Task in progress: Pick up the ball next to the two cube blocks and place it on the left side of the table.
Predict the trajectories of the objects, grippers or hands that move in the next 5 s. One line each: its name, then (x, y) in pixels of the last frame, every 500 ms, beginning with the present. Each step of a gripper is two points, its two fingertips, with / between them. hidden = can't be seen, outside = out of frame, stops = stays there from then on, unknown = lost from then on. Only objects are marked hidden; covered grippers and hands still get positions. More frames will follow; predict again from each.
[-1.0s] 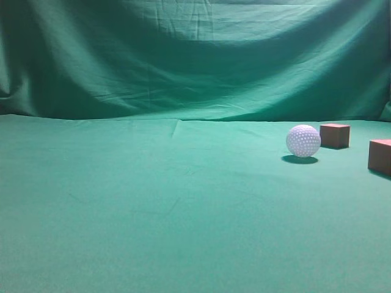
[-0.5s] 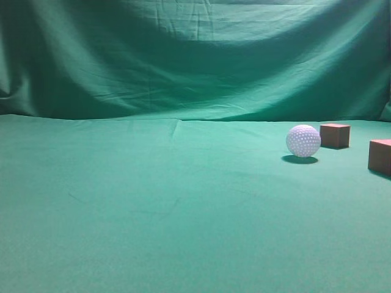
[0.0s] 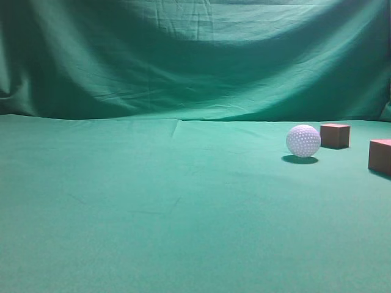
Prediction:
white golf ball: (304, 141) (304, 141) (304, 141) (304, 141) (304, 141) (297, 133) (213, 71) (25, 50) hidden hidden (0, 134)
robot's right gripper: outside outside outside (340, 24)/(340, 24) (279, 117)/(316, 121) (284, 151)/(305, 150) (191, 54)/(208, 58) (1, 46)/(26, 53) outside outside/(0, 109) outside

